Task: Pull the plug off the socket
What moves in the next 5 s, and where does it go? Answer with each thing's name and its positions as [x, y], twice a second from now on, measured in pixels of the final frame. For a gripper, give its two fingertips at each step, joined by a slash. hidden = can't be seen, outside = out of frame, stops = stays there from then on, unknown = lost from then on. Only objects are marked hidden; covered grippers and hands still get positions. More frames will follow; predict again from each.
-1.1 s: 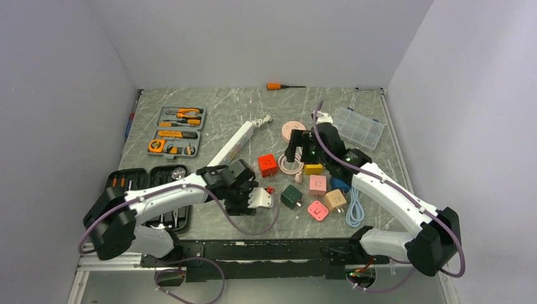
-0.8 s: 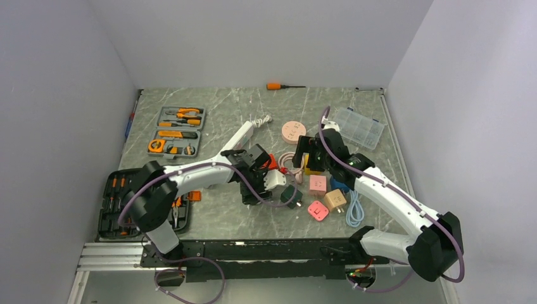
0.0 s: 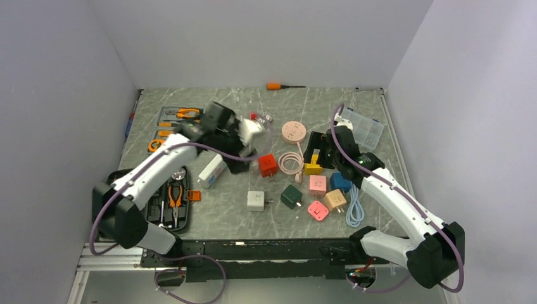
white power strip: [226, 154] [226, 154] [236, 161] [247, 168] stops
robot's left gripper: [239, 151]/[249, 171] [205, 150]/[221, 163] [224, 173]/[233, 181] [217, 137]/[229, 150] [164, 146]/[183, 149] [152, 155]/[174, 152] [168, 158]/[191, 162] [166, 147]/[190, 152] [166, 147]/[190, 151] [170, 142]/[194, 147] [170, 144]/[193, 148]
robot's right gripper: [305, 155]/[329, 160] [310, 153]/[334, 159] [313, 155]/[336, 160] [319, 151]/[342, 158] [345, 148]/[369, 158] [361, 143]/[383, 156] [358, 147]/[380, 159] [352, 147]/[374, 156] stops

